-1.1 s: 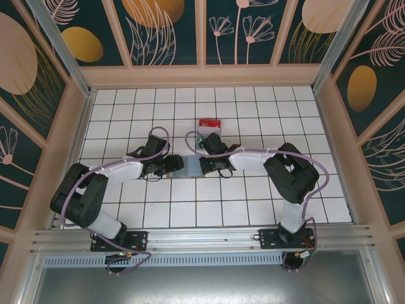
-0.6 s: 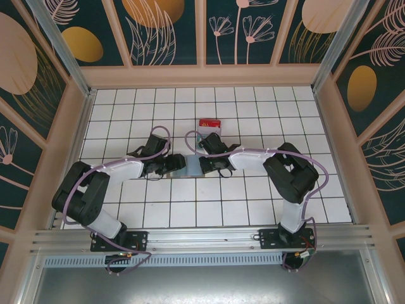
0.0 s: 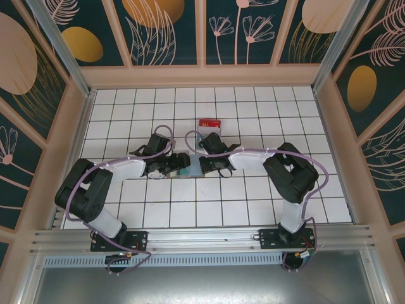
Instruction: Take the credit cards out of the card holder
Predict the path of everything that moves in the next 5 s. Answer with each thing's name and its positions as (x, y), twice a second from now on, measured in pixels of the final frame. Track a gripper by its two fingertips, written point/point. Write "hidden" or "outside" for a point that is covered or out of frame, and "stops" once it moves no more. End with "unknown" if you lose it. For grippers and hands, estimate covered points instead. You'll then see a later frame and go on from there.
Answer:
robot's left gripper: (178, 165)/(190, 160) (183, 164)/(194, 161) (190, 159)/(197, 157) (175, 166)/(180, 164) (175, 166)/(179, 165) (172, 169)/(176, 168) (173, 169)/(176, 168) (173, 169)/(176, 168) (170, 168)/(174, 167) stops
robot's right gripper: (204, 164)/(204, 164) (207, 159)/(210, 159) (205, 155)/(208, 154) (193, 153)/(195, 153) (184, 159)/(186, 159) (183, 161)/(185, 161) (182, 164)/(184, 164) (182, 164)/(184, 164) (183, 164)/(185, 164) (183, 164)/(184, 164) (186, 163)/(186, 163)

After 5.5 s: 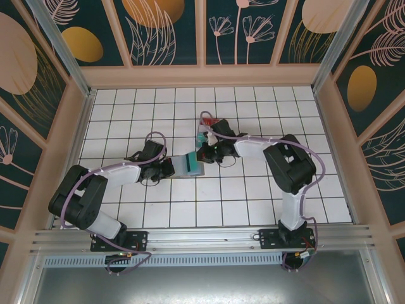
teal credit card with black stripe: (192, 161) (202, 143) (209, 126) (204, 139) (206, 141) hidden (208, 141) stops
robot's left gripper: (173, 169)/(173, 169) (168, 158)/(174, 156) (152, 140)/(171, 132) (147, 138)/(166, 130) (146, 141)/(166, 133) (145, 143)/(165, 134) (138, 143)/(158, 133) (115, 143)/(137, 133) (96, 150)/(116, 139) (99, 141)/(120, 132) (104, 140)/(126, 134)
robot's right gripper: (196, 158)/(197, 159) (206, 141)/(206, 141) (213, 127)/(213, 127) (209, 136)/(209, 136) (209, 138)/(209, 138) (207, 138)/(208, 134) (219, 123)/(226, 117) (264, 125)/(288, 128) (283, 130)/(304, 138) (285, 137)/(306, 145) (276, 136)/(298, 140)

